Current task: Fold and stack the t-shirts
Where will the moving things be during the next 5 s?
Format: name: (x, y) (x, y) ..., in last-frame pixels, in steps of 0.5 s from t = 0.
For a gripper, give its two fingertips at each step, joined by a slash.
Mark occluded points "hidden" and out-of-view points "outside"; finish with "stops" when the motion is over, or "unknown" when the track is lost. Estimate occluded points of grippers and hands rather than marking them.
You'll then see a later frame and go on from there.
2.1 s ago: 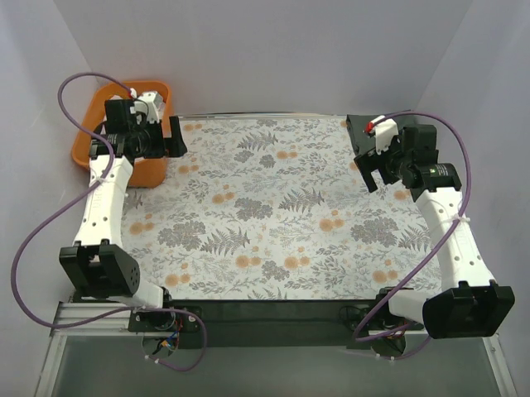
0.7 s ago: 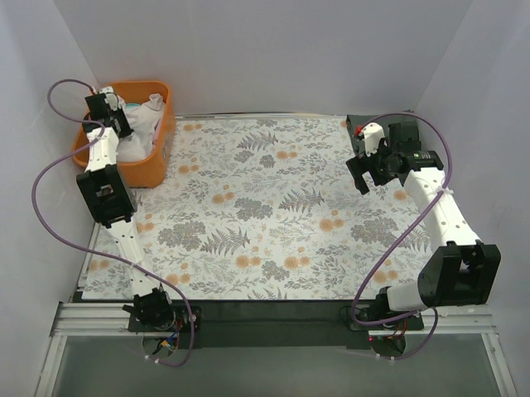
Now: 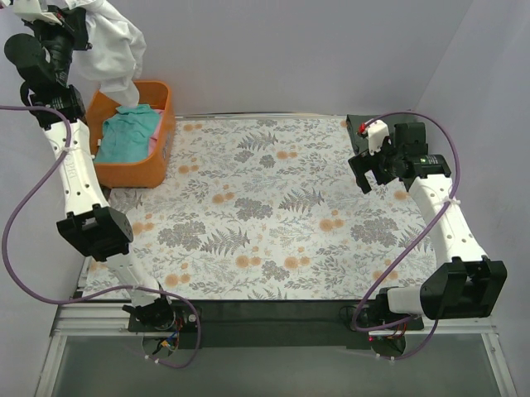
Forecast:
white t-shirt: (111, 48) (243, 115) (267, 237) (267, 237) (267, 237) (267, 237) (266, 234) (266, 229) (264, 225) (259, 223) (259, 222)
robot's left gripper: (80, 6)/(84, 6) (225, 82)/(228, 83) (208, 188)/(223, 187) (258, 193)/(267, 212) (300, 216)/(303, 231) (327, 243)/(325, 262) (341, 252)/(338, 265) (338, 254)/(337, 256) (267, 130)/(268, 132) (213, 160)/(215, 161) (208, 158)/(210, 159)
robot's right gripper: (359, 182)/(385, 166) (359, 182)/(386, 166) (356, 189)/(380, 171) (346, 227)/(359, 218) (364, 225)/(376, 222) (371, 227)/(382, 226) (377, 228)/(387, 228) (379, 229)/(388, 229) (375, 219)/(385, 219) (338, 215)/(348, 211) (329, 204)/(339, 200)

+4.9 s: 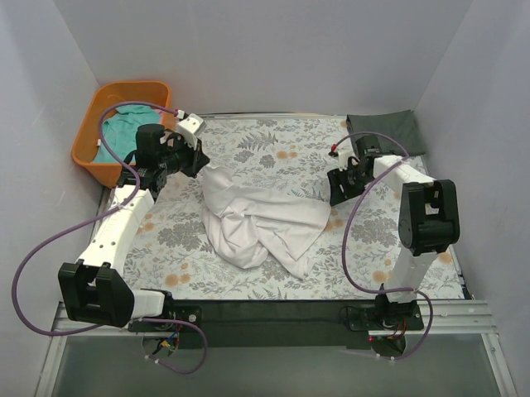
white t-shirt: (259, 223) (260, 214) (268, 195) (277, 167) (277, 167) (272, 185) (267, 203) (265, 203) (266, 192) (266, 181) (267, 176)
robot's left gripper: (208, 158)/(210, 160) (202, 155)/(204, 156) (180, 134)/(183, 135) (167, 112)/(170, 113) (178, 31)/(180, 31) (165, 68)/(168, 69) (193, 220)/(195, 221) (186, 226)/(194, 240) (191, 232)/(200, 242) (197, 208)/(207, 212) (193, 184)/(204, 189)
robot's right gripper: (331, 204)/(341, 200) (329, 207)/(330, 207) (375, 151)/(375, 151) (389, 121)/(390, 121) (394, 45)/(395, 45) (411, 57)/(412, 56) (373, 208)/(373, 207) (376, 246)/(382, 222) (348, 227)/(351, 218) (341, 217)/(345, 213) (338, 194)/(344, 187)

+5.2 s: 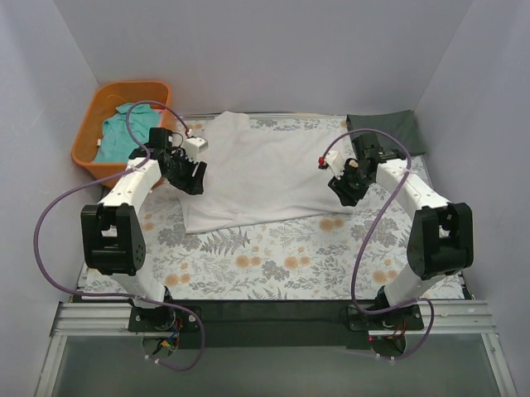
white t-shirt: (267, 175) (267, 175) (267, 175) (267, 175) (268, 178) (270, 184) (272, 187) (272, 187) (272, 190) (272, 193) (273, 195)
robot's left gripper: (191, 185)/(202, 192) (191, 203)/(202, 209) (190, 205)/(201, 211) (191, 202)/(201, 207) (197, 207)/(198, 208) (191, 259)/(195, 269) (201, 229)/(208, 237) (201, 229)/(210, 235) (201, 229)/(210, 234) (204, 228)/(212, 234) (220, 256)/(224, 262)
robot's right gripper: (343, 204)/(348, 196) (344, 215)/(346, 210) (345, 213)/(346, 213) (346, 212)/(346, 211) (348, 212)/(348, 211) (359, 233)/(363, 219) (346, 208)/(351, 201) (350, 224)/(352, 220) (361, 237)/(361, 236) (360, 240)/(361, 236) (351, 232)/(353, 229)

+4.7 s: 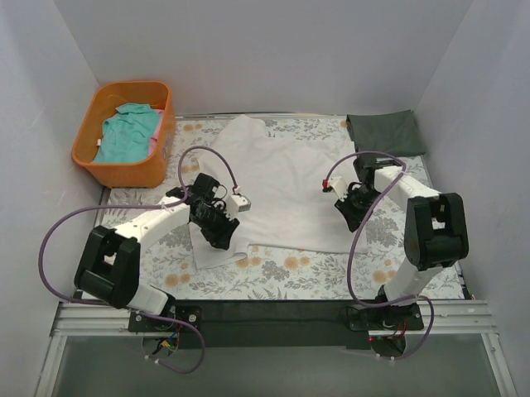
white t-shirt: (272, 193) (274, 196) (273, 200) (273, 205) stops
robot's left gripper: (223, 241)/(228, 248) (213, 266)/(215, 272) (218, 225)/(225, 231) (209, 250)/(215, 255) (215, 153)/(229, 158) (208, 142)/(223, 144) (207, 138)/(222, 140) (209, 144)/(223, 146) (218, 142)/(220, 143) (210, 142)/(212, 142) (210, 141)/(212, 142)
robot's right gripper: (351, 231)/(353, 228) (352, 229)/(355, 226) (347, 211)/(351, 206) (350, 229)/(353, 224) (351, 147)/(358, 141) (350, 155)/(358, 152) (348, 153)/(354, 150) (349, 152)/(350, 152) (348, 152)/(349, 152) (348, 150)/(348, 150) (344, 151)/(351, 147)

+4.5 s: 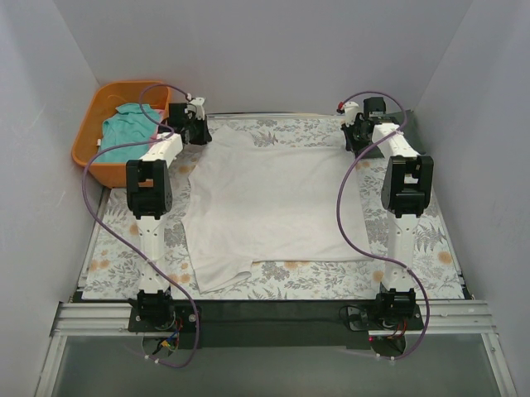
white t-shirt: (270, 206) (270, 206) (270, 206) (270, 206) (270, 206) (270, 206) (270, 206) (270, 209) (271, 214) (271, 219) (271, 221)
robot's left gripper: (210, 139)/(212, 139) (210, 141)/(212, 142) (210, 140)/(213, 140) (208, 139)/(215, 140) (214, 140)/(224, 142) (219, 140)/(220, 141) (219, 136)/(220, 137) (216, 140)/(218, 141) (210, 149)/(212, 150) (209, 170)/(211, 171) (208, 185)/(210, 186)
robot's right gripper: (348, 149)/(348, 149) (343, 152)/(350, 148) (342, 147)/(350, 144) (345, 145)/(348, 144) (345, 148)/(346, 147) (345, 147)/(345, 147) (348, 141)/(349, 141) (351, 145)/(352, 145) (356, 156)/(357, 156) (354, 172)/(355, 172) (354, 188)/(355, 186)

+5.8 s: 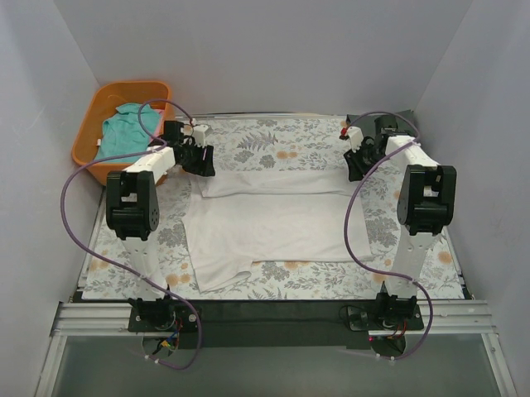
robot's left gripper: (205, 171)/(215, 174) (211, 179)/(213, 179) (211, 174)/(214, 176) (211, 177)/(218, 180) (211, 180)/(214, 181) (215, 189)/(217, 190) (221, 223)/(224, 228) (229, 190)/(239, 196) (246, 194)/(247, 195) (258, 210)/(262, 213) (226, 185)/(234, 189)
robot's right gripper: (350, 180)/(356, 175) (348, 187)/(353, 182) (349, 188)/(354, 183) (349, 190)/(354, 185) (350, 191)/(355, 186) (350, 192)/(355, 187) (351, 193)/(356, 188) (351, 193)/(356, 188) (352, 193)/(356, 188) (352, 191)/(356, 186) (349, 190)/(354, 184)

